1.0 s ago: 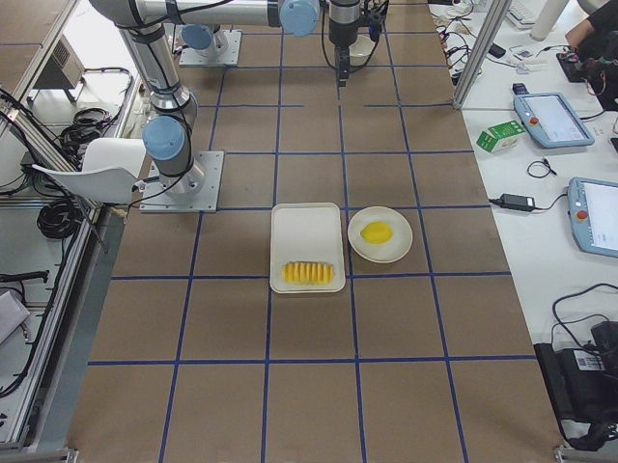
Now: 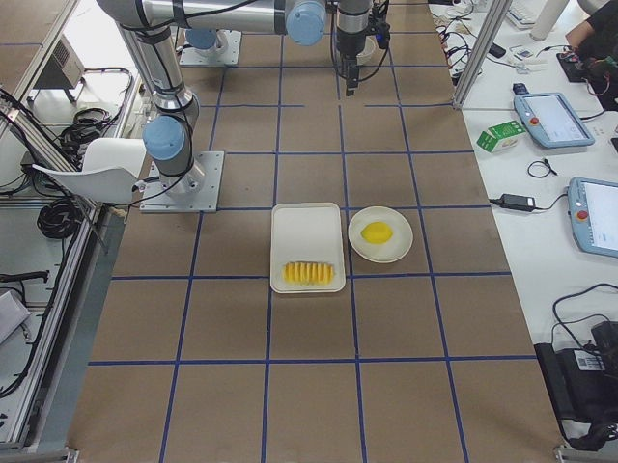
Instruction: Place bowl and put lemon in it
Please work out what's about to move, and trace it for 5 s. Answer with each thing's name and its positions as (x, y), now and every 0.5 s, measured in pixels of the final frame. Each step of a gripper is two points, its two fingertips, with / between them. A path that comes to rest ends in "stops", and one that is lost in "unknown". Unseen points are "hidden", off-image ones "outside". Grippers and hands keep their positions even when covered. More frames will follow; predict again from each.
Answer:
white bowl: (356, 50) (356, 50) (356, 50) (357, 52) (357, 56) (357, 60) (351, 77) (347, 87) hidden (346, 92) (346, 92)
yellow lemon: (377, 232) (377, 232) (377, 232) (377, 232) (377, 232) (377, 232) (378, 208) (376, 175) (369, 125) (360, 86) (352, 87)
right gripper: (350, 95)/(350, 88) (373, 158)/(372, 149) (389, 207)/(386, 196) (393, 229)/(389, 217) (389, 236)/(386, 224) (385, 241)/(382, 229) (386, 218)/(384, 205) (385, 184)/(382, 172) (378, 133)/(376, 122) (367, 93)/(366, 83) (359, 93)/(357, 84)
left gripper: (358, 34)/(358, 29) (358, 37)/(358, 32) (358, 44)/(358, 38) (357, 49)/(357, 43) (355, 52)/(355, 47) (354, 55)/(354, 51) (347, 71)/(347, 67) (342, 82)/(342, 78) (342, 85)/(342, 79) outside outside

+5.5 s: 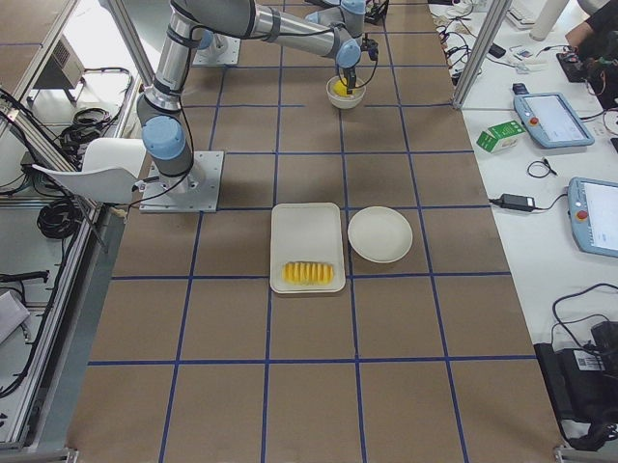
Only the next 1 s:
right gripper: (350, 94)/(349, 85) (350, 87)/(349, 79) (350, 80)/(349, 73)

